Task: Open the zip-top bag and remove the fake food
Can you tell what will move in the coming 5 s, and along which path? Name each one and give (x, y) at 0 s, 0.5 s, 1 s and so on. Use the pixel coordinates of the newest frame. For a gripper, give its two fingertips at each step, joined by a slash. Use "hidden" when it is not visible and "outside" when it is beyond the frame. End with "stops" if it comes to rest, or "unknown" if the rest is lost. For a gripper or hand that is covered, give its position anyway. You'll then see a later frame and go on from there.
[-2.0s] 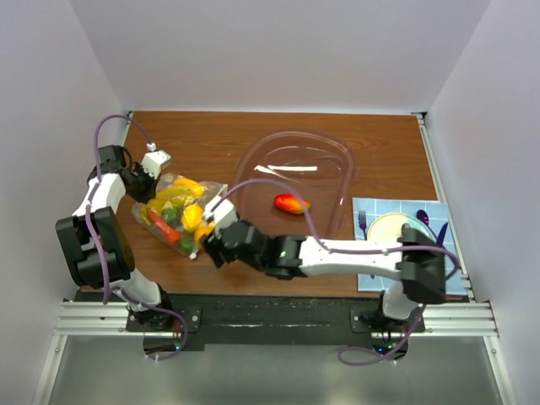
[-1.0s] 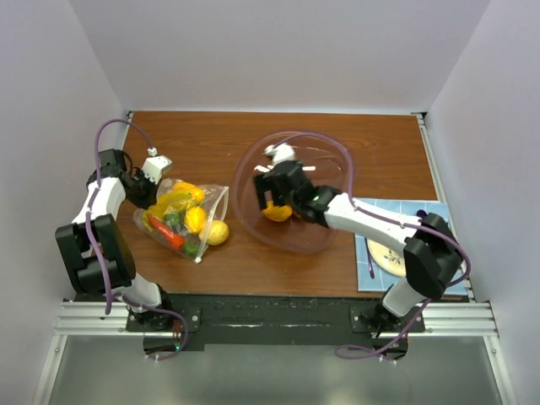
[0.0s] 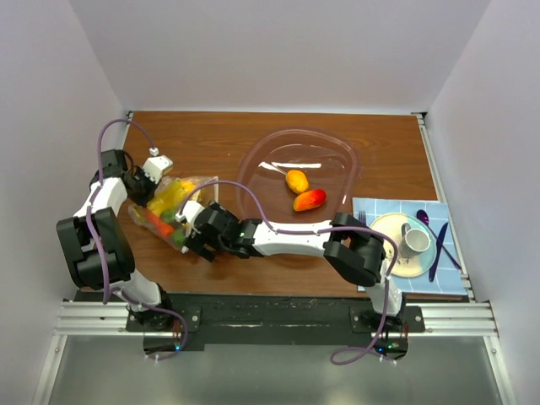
clear polka-dot zip-top bag: (174, 211) (175, 215) (176, 220) (178, 221) (180, 230) (180, 230) (182, 231) (180, 230) (184, 232) stops
pale yellow pear: hidden hidden (208, 208) hidden (286, 199) (295, 202) (295, 202) (295, 202) hidden hidden (300, 201)
yellow lemon: (190, 215) (193, 219) (198, 225) (205, 256) (212, 259) (210, 258) hidden (220, 237) hidden (275, 200) (277, 199)
yellow banana bunch: (164, 200) (165, 205) (168, 211) (180, 223) (181, 230) (180, 230) (178, 230) (180, 230) stops
orange carrot with green top: (163, 226) (164, 231) (165, 235) (164, 235) (167, 243) (167, 243) (169, 243) (169, 243) (171, 244) stops
dark purple round fruit: hidden hidden hidden (180, 236) (187, 246) (187, 246) (188, 247) (191, 250) (193, 252) stops
orange-yellow oblong fruit: (185, 189) (187, 191) (189, 195) (197, 208) (199, 216) (200, 216) (203, 217) (200, 216) (204, 216) stops
robot's left gripper: (152, 197)/(153, 198) (151, 199)/(152, 200) (153, 200)/(153, 200) (156, 194)/(156, 194) (155, 207)/(155, 207) (156, 207)/(156, 207) (160, 207)/(160, 207) (156, 206)/(156, 206) (162, 206)/(162, 206) (162, 210)/(162, 210) (161, 214)/(161, 214)
robot's right gripper: (204, 247)/(219, 222) (215, 250)/(225, 235) (214, 223)/(230, 206) (274, 199)/(294, 189) (237, 222)/(261, 202) (214, 276)/(229, 250) (203, 275)/(217, 252) (225, 247)/(238, 231) (270, 208)/(295, 195) (237, 221)/(259, 203) (223, 269)/(238, 247)

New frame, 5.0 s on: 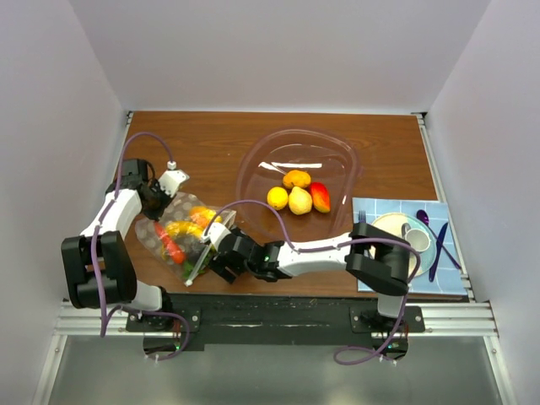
clear pink plastic container: (298, 188) (298, 188) (298, 188) (298, 188) (298, 188) (298, 188) (303, 185) (335, 163) (342, 158) stops
red mango: (320, 197) (320, 197) (320, 197) (320, 197) (320, 197) (320, 197) (324, 194) (355, 171) (362, 163) stops
small orange fruit: (297, 180) (297, 180) (297, 180) (297, 180) (297, 180) (297, 180) (301, 177) (330, 159) (338, 155) stops
pale yellow pear: (300, 201) (300, 201) (300, 201) (300, 201) (300, 201) (300, 201) (304, 197) (339, 175) (345, 174) hidden hidden
yellow lemon: (277, 199) (277, 199) (277, 199) (277, 199) (277, 199) (277, 199) (282, 195) (316, 171) (321, 170) hidden hidden
yellow banana bunch: (184, 232) (180, 232) (178, 229) (177, 228) (181, 226) (201, 236) (224, 225) (258, 181) (243, 190) (299, 159) (320, 162)
orange carrot with green top: (173, 247) (172, 248) (175, 248) (175, 248) (180, 248) (188, 245) (218, 227) (248, 200) (265, 169) (276, 166) (278, 165)
dark purple round fruit: (195, 254) hidden (195, 245) (193, 244) (195, 242) (214, 262) (248, 293) (262, 294) stops
purple fork: (367, 243) (367, 243) (367, 243) (367, 243) (367, 243) (367, 243) (367, 243) (367, 243) (355, 244) stops
robot's right gripper: (222, 268)/(236, 246) (195, 255)/(210, 233) (211, 255)/(225, 233) (207, 249)/(221, 228) (206, 233)/(211, 227) (228, 244)/(232, 239) (255, 228)/(259, 224) (287, 192)/(292, 189) (271, 197)/(276, 194) (328, 151)/(333, 151) (315, 172)/(344, 167)

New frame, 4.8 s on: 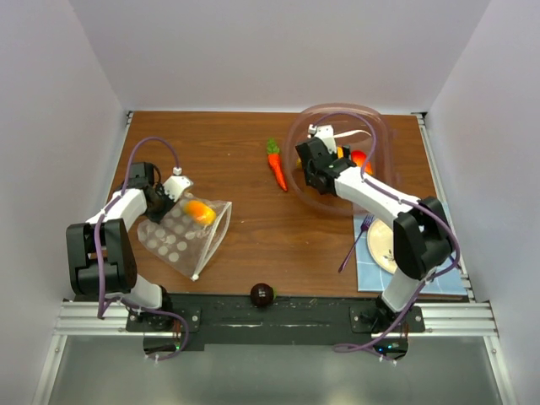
small orange fruit: (340, 156) (342, 156) (344, 155) (344, 155) (344, 155) (344, 155) (344, 155) (344, 155) (344, 155) (348, 154) (352, 154)
yellow banana bunch: (318, 161) (323, 165) (327, 167) (327, 167) (327, 167) (327, 167) (327, 167) (327, 167) (327, 167) (330, 166) (334, 166)
orange carrot with green top: (278, 165) (278, 165) (278, 165) (278, 165) (278, 165) (278, 165) (278, 165) (278, 165) (278, 165) (276, 166) (267, 169)
dark purple round fruit: (262, 294) hidden hidden hidden hidden hidden hidden (302, 172) (302, 172) (305, 172) hidden
robot's right gripper: (320, 175)/(347, 171) (257, 221)/(281, 197) (255, 304)/(266, 275) (255, 308)/(267, 280) (252, 270)/(262, 253) (301, 145)/(319, 142) (301, 156)/(328, 150) (235, 140)/(262, 129) (250, 172)/(273, 161) (266, 170)/(289, 162) (261, 173)/(272, 170)

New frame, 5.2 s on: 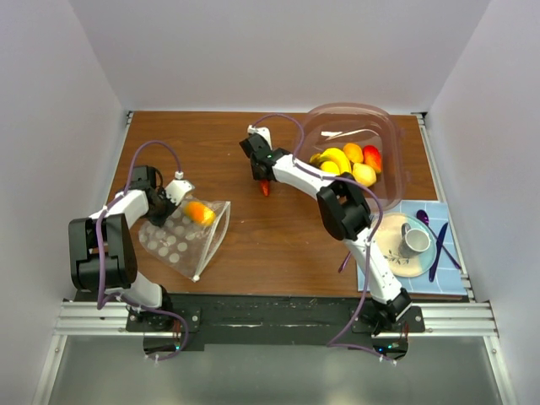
clear polka-dot zip-top bag: (186, 235) (186, 235) (191, 236) (190, 236) (188, 236) (185, 233) (183, 229) (184, 224) (184, 225) (187, 221) (188, 219)
orange carrot with green top: (263, 170) (298, 144) (324, 172) (325, 173) stops
orange-yellow oblong fruit: (200, 213) (200, 213) (204, 214) (204, 214) (203, 213) (202, 210) (199, 208) hidden (224, 202) (285, 161) hidden
robot's left gripper: (163, 221)/(163, 221) (163, 222)/(163, 222) (168, 225)/(168, 225) (168, 224)/(168, 224) (168, 223)/(168, 223) (167, 221)/(167, 221) (167, 221)/(167, 221) (167, 222)/(167, 222) (163, 217)/(163, 217) (164, 211)/(164, 211) (161, 189)/(170, 195)
robot's right gripper: (261, 174)/(265, 173) (295, 136)/(301, 136) (305, 171)/(332, 167) (255, 215)/(280, 199) (223, 252)/(241, 230) (202, 242)/(218, 219) (198, 224)/(215, 201) (195, 222)/(206, 208) (223, 228)/(233, 217) (295, 163)/(311, 161) (321, 152)/(348, 154)

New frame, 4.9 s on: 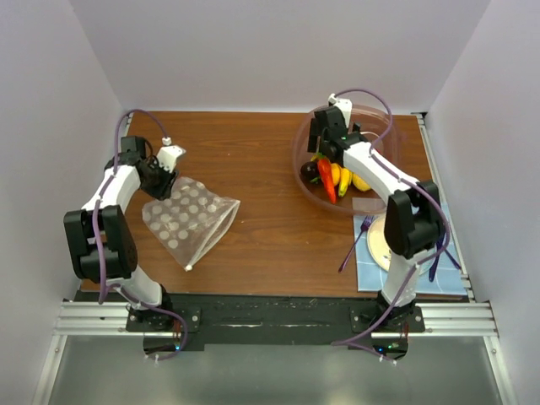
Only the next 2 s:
clear polka-dot zip-top bag: (188, 219) (188, 219) (188, 219) (183, 220) (172, 222)
clear pink plastic container: (348, 159) (347, 159) (339, 167) (307, 198) (285, 219)
red mango: hidden (375, 161) (367, 171) (332, 213) (308, 247)
small orange fruit: hidden (355, 155) (349, 164) (327, 185) hidden
pale yellow pear: (364, 178) (364, 177) hidden (307, 226) (280, 253)
yellow banana bunch: (337, 168) (337, 168) (326, 174) (290, 200) (268, 220)
orange carrot with green top: (326, 175) (326, 182) (313, 198) (269, 224) (245, 239)
orange-yellow oblong fruit: hidden (315, 143) (310, 149) (287, 170) (269, 189)
robot's left gripper: (161, 190)/(169, 196) (158, 184)/(166, 189) (160, 194)/(167, 198) (159, 197)/(166, 202) (152, 196)/(168, 206)
robot's right gripper: (319, 146)/(346, 149) (320, 162)/(350, 164) (303, 197)/(328, 194) (241, 226)/(266, 217) (236, 238)/(262, 225)

